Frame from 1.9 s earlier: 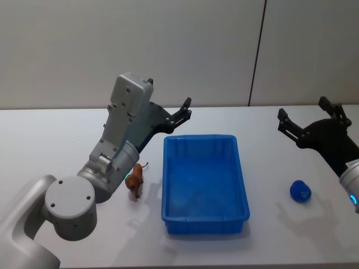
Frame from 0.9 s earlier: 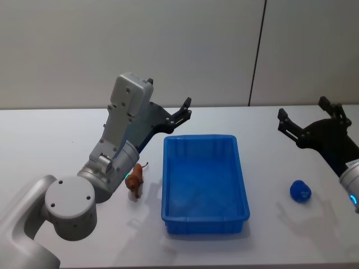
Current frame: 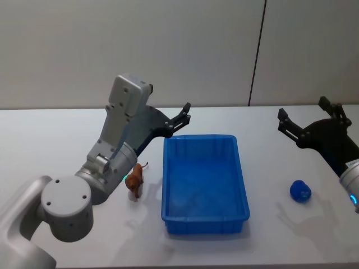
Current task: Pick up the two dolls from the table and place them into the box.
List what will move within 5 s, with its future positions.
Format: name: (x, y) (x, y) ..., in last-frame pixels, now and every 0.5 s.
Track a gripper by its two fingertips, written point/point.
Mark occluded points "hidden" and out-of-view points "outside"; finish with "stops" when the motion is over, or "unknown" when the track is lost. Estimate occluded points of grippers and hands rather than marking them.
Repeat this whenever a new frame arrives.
pink toy pig: hidden hidden (100, 181) (100, 181) (100, 181) (100, 181) (100, 179) (95, 177) (89, 175) (84, 171) (81, 156)
robot's left gripper: (149, 88)/(184, 106) (123, 98)/(159, 113) (85, 122)/(122, 133) (76, 148)/(110, 158) (75, 163)/(106, 172) (75, 168)/(104, 175) (76, 171)/(104, 177) (79, 174)/(102, 180) (85, 176)/(97, 179) (85, 176)/(97, 179) (82, 157)/(93, 160)

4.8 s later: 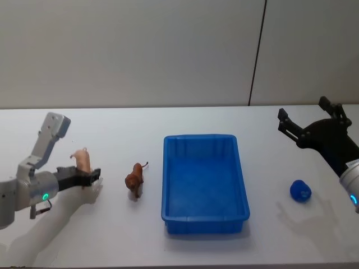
pink toy pig: (83, 167) (78, 140) (110, 145) (142, 150) (176, 153) (204, 151) (217, 163) (214, 164) (212, 165) stops
robot's left gripper: (84, 168)/(96, 171) (82, 141)/(93, 144) (101, 139)/(111, 143) (138, 151)/(146, 157) (187, 155)/(195, 162) (211, 154)/(219, 160) (216, 152)/(230, 164) (215, 149)/(231, 164) (199, 135)/(219, 149) (163, 131)/(187, 143) (131, 149)/(157, 160)

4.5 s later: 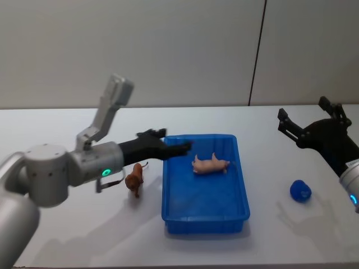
robot's left gripper: (163, 131)/(187, 143) (131, 149)/(157, 160) (127, 153)/(153, 165) (126, 157)/(152, 167) (117, 160)/(142, 168) (113, 165)/(139, 173) (112, 173)/(137, 181) (114, 174)/(138, 181) (117, 171)/(141, 179) (121, 173)/(145, 180) (124, 172)/(148, 179)

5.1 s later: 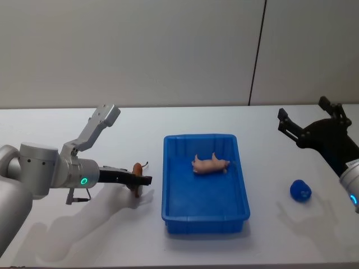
brown toy lion: (135, 179) (136, 179) (135, 177) (127, 165) (120, 139) (135, 117) (166, 117) (190, 136) (198, 163) (206, 191) (210, 207)
robot's left gripper: (124, 172)/(148, 179) (130, 173)/(145, 177) (131, 173)/(144, 177) (120, 160)/(134, 164) (110, 133)/(125, 136) (129, 110)/(143, 113) (163, 110)/(175, 113) (191, 131)/(202, 135) (197, 140)/(212, 145) (197, 141)/(215, 148) (184, 125)/(204, 132)

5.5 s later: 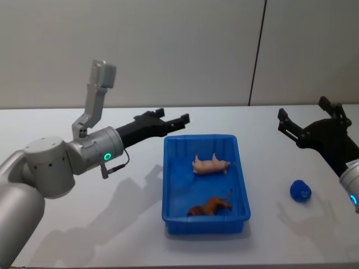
robot's left gripper: (160, 110)/(184, 116) (130, 102)/(158, 106) (101, 98)/(132, 99) (90, 97)/(122, 97) (87, 97)/(119, 97) stops
robot's right gripper: (283, 113)/(321, 102) (285, 114)/(324, 102) (313, 118)/(353, 109) (329, 140)/outside (329, 171)/outside (321, 192)/(356, 188) (310, 191)/(343, 186) (299, 195)/(331, 189) (293, 194)/(324, 188) (293, 191)/(318, 187) (300, 190)/(310, 188)

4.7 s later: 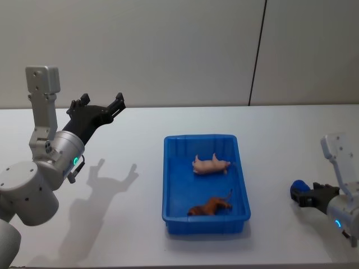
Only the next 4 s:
blue rubber toy: (301, 191) (302, 190) (300, 176) (283, 148) (263, 126) (232, 131) (217, 147) (213, 178) (223, 183)
robot's right gripper: (296, 191)/(314, 187) (301, 189)/(309, 188) (299, 175)/(305, 174) (291, 144)/(295, 143) (266, 123)/(269, 122) (232, 132)/(235, 131) (214, 147)/(220, 144) (204, 154)/(220, 145) (201, 151)/(226, 136)

